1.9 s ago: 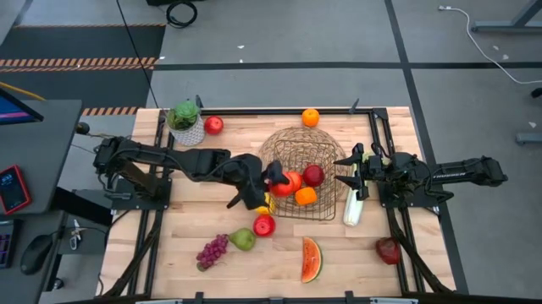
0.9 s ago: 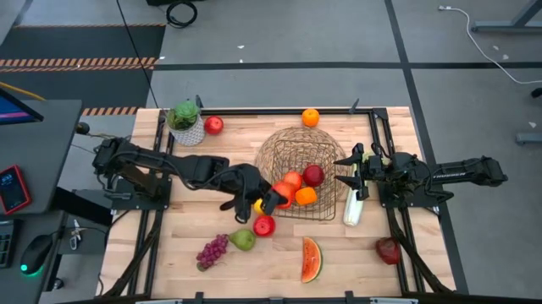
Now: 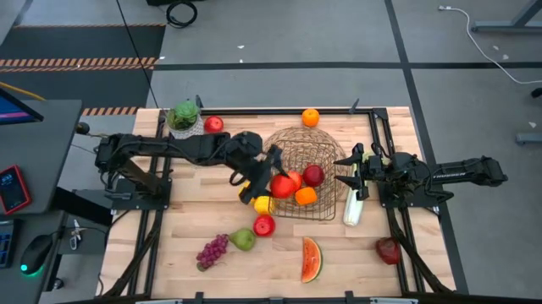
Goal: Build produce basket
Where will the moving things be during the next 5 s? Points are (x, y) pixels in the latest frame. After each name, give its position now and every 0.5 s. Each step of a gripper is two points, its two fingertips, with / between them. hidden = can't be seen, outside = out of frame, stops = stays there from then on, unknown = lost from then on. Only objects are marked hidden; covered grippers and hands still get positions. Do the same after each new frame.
red tomato: (282, 186) (290, 161) (293, 161) (295, 171) (298, 175) (300, 188) (300, 189) (301, 188) (301, 187) (301, 185) (299, 182)
robot's left gripper: (290, 179)/(278, 196) (291, 155)/(294, 171) (292, 156)/(299, 170) (292, 166)/(302, 176) (295, 172)/(306, 178) (300, 189)/(306, 191) (299, 190)/(306, 191) (304, 184)/(301, 195) (306, 180)/(299, 194) (307, 179)/(300, 194) (303, 173)/(297, 192)

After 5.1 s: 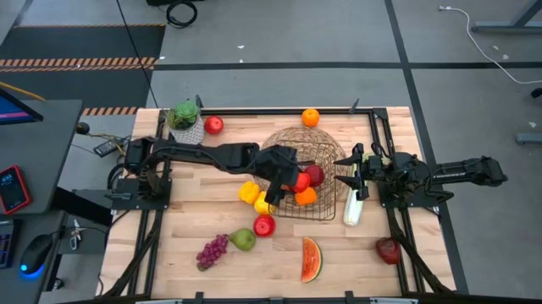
red tomato: (299, 182) (294, 191) (295, 175) (303, 162) (301, 164) (299, 165) (297, 166) stops
robot's left gripper: (302, 173)/(296, 192) (298, 182)/(293, 201) (295, 167)/(297, 184) (304, 157)/(307, 173) (302, 156)/(305, 172) (297, 159)/(301, 175) (297, 157)/(301, 177) (296, 142)/(298, 165) (253, 118)/(260, 139) (241, 156)/(243, 175) (252, 175)/(246, 196)

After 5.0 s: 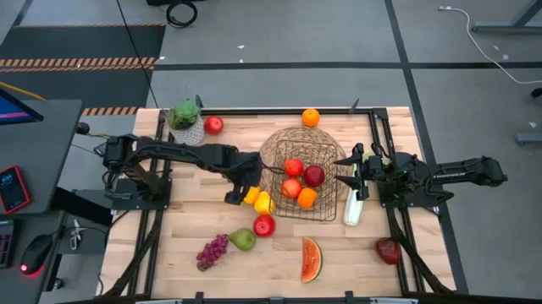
yellow bell pepper: (249, 192) (249, 192) (248, 192) (244, 193) (243, 194) (243, 192) (246, 188) (248, 185) (268, 179) (290, 172) (301, 169)
robot's left gripper: (252, 175)/(246, 196) (257, 184)/(247, 203) (254, 183)/(247, 203) (252, 184)/(249, 204) (247, 185)/(244, 205) (242, 187)/(239, 206) (242, 186)/(239, 204) (250, 180)/(246, 198) (273, 169)/(270, 190) (294, 163)/(292, 185) (309, 157)/(305, 181)

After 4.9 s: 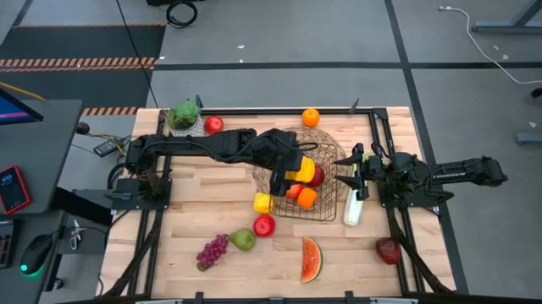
yellow bell pepper: (301, 170) (301, 168) (298, 178) (297, 179) (297, 171) (296, 161) (295, 151) (295, 154) (295, 157) (291, 152) (283, 139)
robot's left gripper: (306, 158)/(303, 181) (311, 155)/(299, 174) (310, 174)/(292, 180) (309, 175)/(292, 179) (309, 173)/(292, 181) (307, 163)/(293, 179) (297, 142)/(299, 163) (290, 145)/(302, 160) (290, 153)/(304, 163) (290, 155)/(305, 164) (281, 137)/(298, 146)

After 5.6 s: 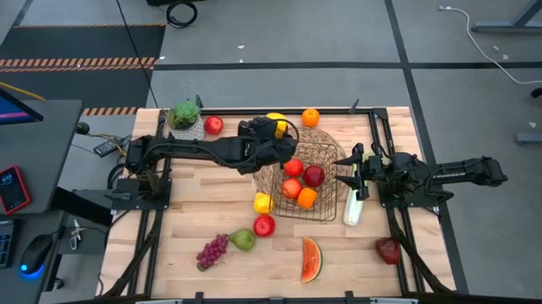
yellow bell pepper: (274, 125) (274, 128) (279, 137) (290, 154) (295, 171) (300, 188) (300, 187) (296, 184) (313, 178) (313, 177) (307, 162)
robot's left gripper: (266, 119)/(286, 126) (265, 119)/(285, 130) (269, 125)/(283, 138) (293, 141)/(299, 160) (305, 167)/(300, 186) (308, 177)/(302, 198) (306, 180)/(301, 200) (299, 175)/(298, 196) (316, 170)/(318, 191) (315, 169)/(316, 188) (308, 152)/(312, 170)

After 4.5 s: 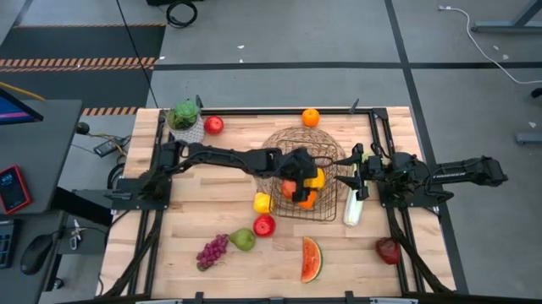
yellow bell pepper: (313, 177) (307, 162) (305, 159) (305, 162) (307, 162) (309, 163) stops
robot's left gripper: (315, 169)/(316, 188) (308, 152)/(312, 170) (305, 154)/(309, 171) (303, 155)/(307, 172) (302, 155)/(305, 175) (310, 143)/(313, 165) (306, 133)/(308, 157) (287, 141)/(290, 165) (272, 174)/(271, 198) (257, 205)/(262, 226) (257, 212)/(271, 228)

